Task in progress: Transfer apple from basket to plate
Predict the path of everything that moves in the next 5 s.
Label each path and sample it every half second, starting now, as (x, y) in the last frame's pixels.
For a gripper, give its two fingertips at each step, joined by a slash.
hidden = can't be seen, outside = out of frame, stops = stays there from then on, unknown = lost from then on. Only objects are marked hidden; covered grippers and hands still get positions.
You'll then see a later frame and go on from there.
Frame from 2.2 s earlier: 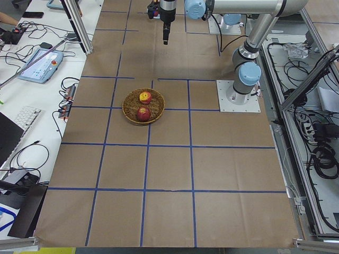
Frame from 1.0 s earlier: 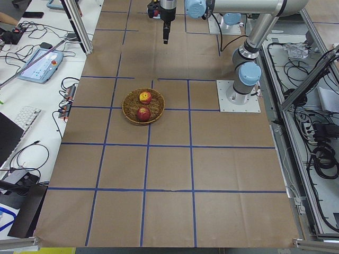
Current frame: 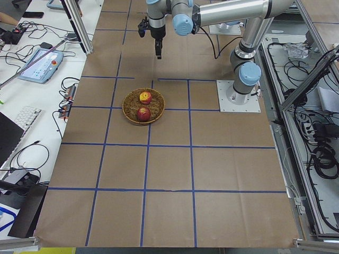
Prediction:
red-yellow apple: (146, 97) (146, 97) (146, 97) (146, 97) (146, 97) (146, 97) (145, 96) (144, 95) (142, 84) (144, 71) (147, 58)
robot's left gripper: (159, 59)/(160, 49) (144, 77)/(150, 67) (136, 91)/(145, 82) (135, 96)/(145, 88) (139, 101)/(149, 92) (140, 102)/(149, 93) (142, 103)/(149, 95) (141, 99)/(146, 94) (140, 80)/(144, 74) (144, 57)/(146, 52) (146, 51)/(148, 46)

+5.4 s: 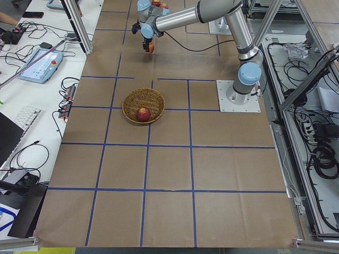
robot's left gripper: (148, 52)/(150, 47) (149, 53)/(151, 48) (148, 53)/(151, 46) (148, 44)/(152, 36) (153, 36)/(158, 27) (162, 34)/(166, 24) stops
robot's right gripper: outside outside outside outside outside (156, 8)/(157, 0) (152, 33)/(153, 26) (151, 52)/(152, 44) (152, 56)/(152, 48) (151, 56)/(152, 49) (149, 53)/(149, 48)

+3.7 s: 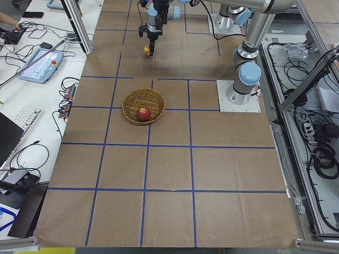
red-yellow apple: (150, 50) (148, 47) (146, 45) (144, 42) (141, 18) hidden hidden hidden hidden hidden hidden
robot's right gripper: (152, 54)/(153, 46) (152, 57)/(152, 49) (150, 55)/(151, 49) (146, 49)/(147, 44) (141, 23)/(141, 19) (147, 5)/(147, 1) (157, 2)/outside (159, 3)/outside (159, 3)/(158, 0) (159, 4)/outside outside

